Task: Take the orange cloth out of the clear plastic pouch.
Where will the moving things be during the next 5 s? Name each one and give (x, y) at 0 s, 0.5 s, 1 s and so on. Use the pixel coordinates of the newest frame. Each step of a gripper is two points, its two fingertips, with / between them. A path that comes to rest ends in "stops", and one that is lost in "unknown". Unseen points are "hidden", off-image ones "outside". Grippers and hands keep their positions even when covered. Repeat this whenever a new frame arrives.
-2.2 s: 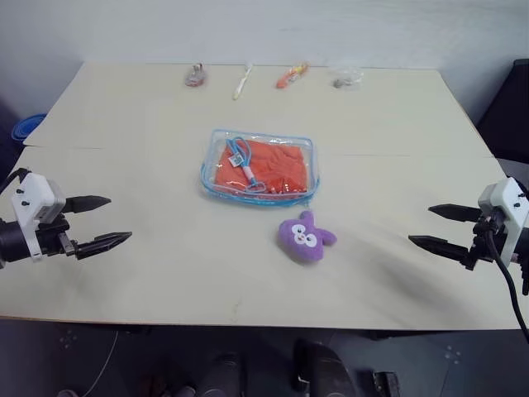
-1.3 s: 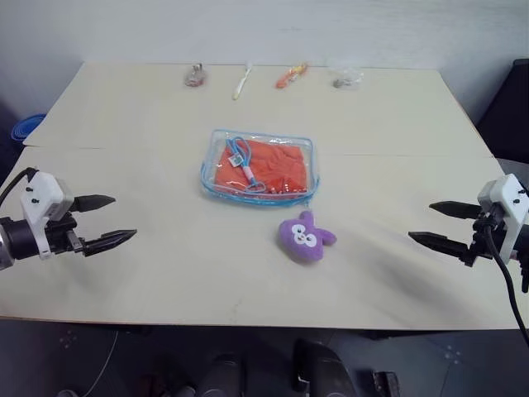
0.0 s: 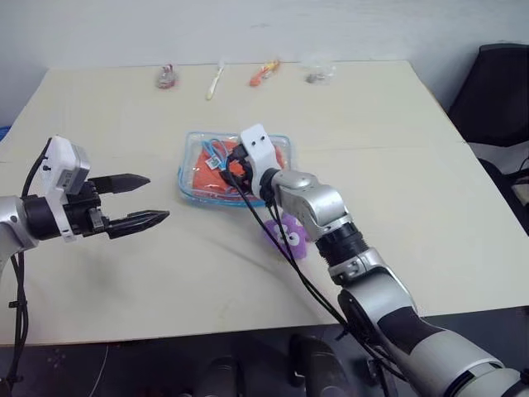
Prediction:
clear plastic pouch with blue trim: (237, 169) (234, 170) (239, 169) (252, 167) (255, 168) (259, 167) (263, 165) (263, 165) (253, 177) (246, 186) (247, 186)
orange cloth: (238, 170) (235, 170) (241, 170) (253, 168) (255, 168) (260, 167) (264, 166) (264, 166) (253, 177) (246, 186) (247, 186)
bundled blue cord with tag: (222, 166) (218, 169) (260, 171) (415, 194) (431, 225) (436, 227) (440, 230) stops
purple plush bunny charm: (287, 236) (283, 235) (288, 235) (296, 235) (299, 235) (303, 235) (306, 236) (306, 236) (305, 241) stops
left gripper: (150, 180)/(170, 213) (149, 177)/(170, 209) (181, 173)/(198, 208) (258, 170)/(267, 215) (283, 168)/(287, 214) (251, 166)/(251, 207) (219, 164)/(215, 200) (221, 175)/(220, 189) (206, 192)/(206, 196) (201, 205)/(200, 209) (196, 196)/(197, 208)
right gripper: (234, 158)/(220, 175) (225, 172)/(215, 180) (267, 174)/(261, 180) (419, 197)/(414, 201) (444, 227)/(431, 230) (389, 205)/(374, 227) (334, 183)/(317, 225) (344, 180)/(325, 221) (351, 190)/(332, 230) (349, 199)/(333, 241) (344, 205)/(328, 246)

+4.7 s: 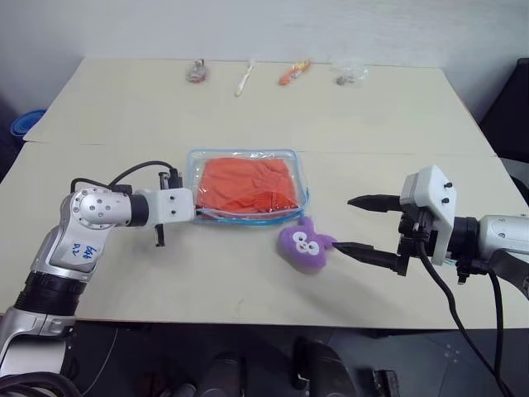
clear plastic pouch with blue trim: (247, 187) (246, 185) (246, 183) (243, 183) (239, 183) stops
orange cloth: (247, 187) (247, 185) (246, 183) (244, 183) (241, 183) (239, 184) stops
bundled blue cord with tag: (441, 232) (441, 232) (441, 232) (439, 230) (435, 227) stops
purple plush bunny charm: (305, 244) (305, 244) (305, 244) (304, 243) (299, 240) (266, 246) (254, 247) (268, 246) (256, 257) (252, 262) (252, 260)
left gripper: (203, 208)/(202, 213) (191, 188)/(194, 205) (180, 167)/(186, 197) (194, 174)/(193, 211) (204, 183)/(199, 223) (208, 187)/(203, 227) (210, 192)/(205, 231) (219, 199)/(212, 240) (221, 200)/(213, 240) (227, 212)/(218, 252) (235, 235)/(223, 276)
right gripper: (346, 202)/(331, 244) (343, 207)/(326, 247) (339, 213)/(321, 250) (320, 229)/(300, 261) (305, 242)/(295, 255) (272, 251)/(267, 258) (261, 244)/(248, 264) (275, 238)/(259, 265) (262, 245)/(244, 275) (289, 212)/(273, 245) (287, 192)/(282, 224)

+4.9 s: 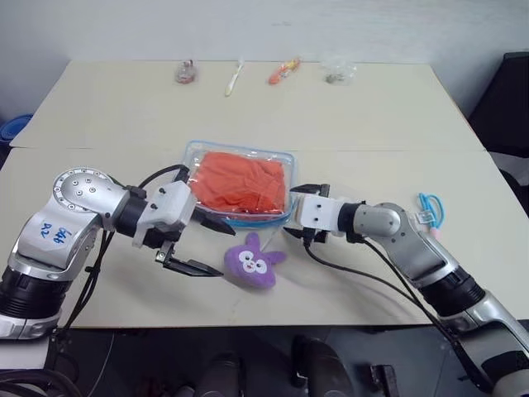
clear plastic pouch with blue trim: (236, 184) (231, 183) (233, 182) (234, 181) (237, 180) (242, 177) (243, 175) (243, 175) (250, 177) (266, 184) (272, 193)
orange cloth: (237, 184) (233, 183) (235, 182) (236, 181) (240, 180) (243, 177) (244, 176) (244, 176) (252, 178) (267, 185) (273, 195)
purple plush bunny charm: (251, 262) (254, 251) (257, 247) (259, 246) (252, 243) (240, 238) (241, 242) (244, 244) (236, 238) (207, 239) (180, 240)
left gripper: (236, 233)/(224, 275) (231, 241)/(219, 282) (247, 231)/(235, 267) (255, 232)/(245, 258) (243, 233)/(238, 246) (227, 231)/(224, 239) (228, 236)/(225, 244) (230, 237)/(228, 246) (221, 231)/(218, 240) (190, 231)/(188, 240) (160, 233)/(160, 243)
right gripper: (289, 189)/(283, 227) (278, 203)/(279, 211) (281, 203)/(282, 208) (282, 203)/(283, 207) (285, 203)/(286, 208) (288, 203)/(288, 214) (291, 202)/(289, 218) (285, 204)/(285, 212) (295, 208)/(296, 213) (314, 213)/(315, 217) (324, 220)/(325, 223)

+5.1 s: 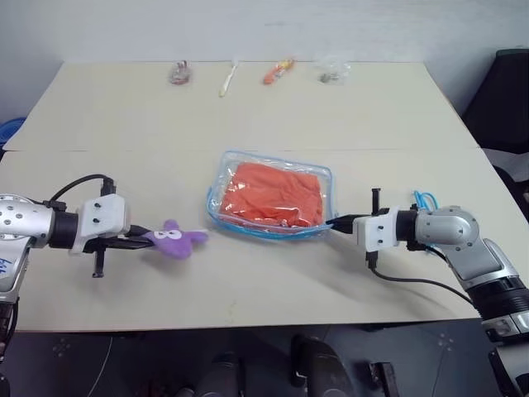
clear plastic pouch with blue trim: (273, 195) (273, 199) (271, 201) (280, 200) (282, 200) (283, 199) (283, 198) (289, 201) (293, 203) stops
orange cloth: (274, 197) (274, 200) (272, 200) (280, 200) (282, 200) (283, 199) (284, 198) (289, 202) (293, 203) stops
bundled blue cord with tag: (429, 224) (429, 224) (429, 224) (440, 230) stops
purple plush bunny charm: (174, 240) (159, 234) (157, 241) (170, 238) (173, 237) (173, 237) (172, 237) (176, 237) (183, 236) (187, 236) (190, 235)
left gripper: (155, 233)/(155, 243) (141, 226)/(141, 238) (142, 225)/(144, 260) (156, 196)/(153, 243) (203, 196)/(198, 235) (226, 200)/(219, 227) (248, 205)/(241, 218) (254, 210)/(251, 216) (264, 208)/(262, 213) (268, 208)/(266, 213) (271, 208)/(270, 213)
right gripper: (326, 222)/(326, 225) (327, 224)/(328, 227) (331, 212)/(332, 245) (342, 203)/(331, 246) (342, 206)/(323, 250) (342, 212)/(321, 256) (342, 218)/(319, 261) (336, 231)/(317, 265) (319, 228)/(305, 245) (315, 222)/(298, 241) (308, 216)/(290, 234)

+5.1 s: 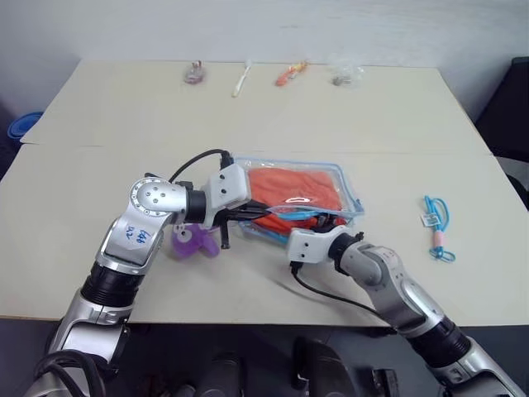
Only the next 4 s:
clear plastic pouch with blue trim: (293, 201) (288, 194) (289, 193) (296, 192) (299, 189) (292, 190) stops
orange cloth: (293, 202) (288, 195) (290, 194) (288, 215) (298, 230) (413, 197) (465, 176) (416, 212) (420, 212)
left gripper: (272, 208)/(270, 213) (271, 206)/(269, 210) (270, 207)/(269, 211) (268, 201)/(266, 205) (267, 201)/(265, 205) (263, 191)/(267, 210) (276, 165)/(278, 204) (307, 186)/(301, 229) (310, 179)/(303, 223)
right gripper: (306, 214)/(288, 232) (293, 213)/(287, 220) (295, 213)/(291, 218) (289, 227)/(292, 232) (319, 222)/(322, 230) (441, 177)/(440, 183) (468, 160)/(466, 166) (410, 220)/(404, 228) (422, 207)/(401, 232)

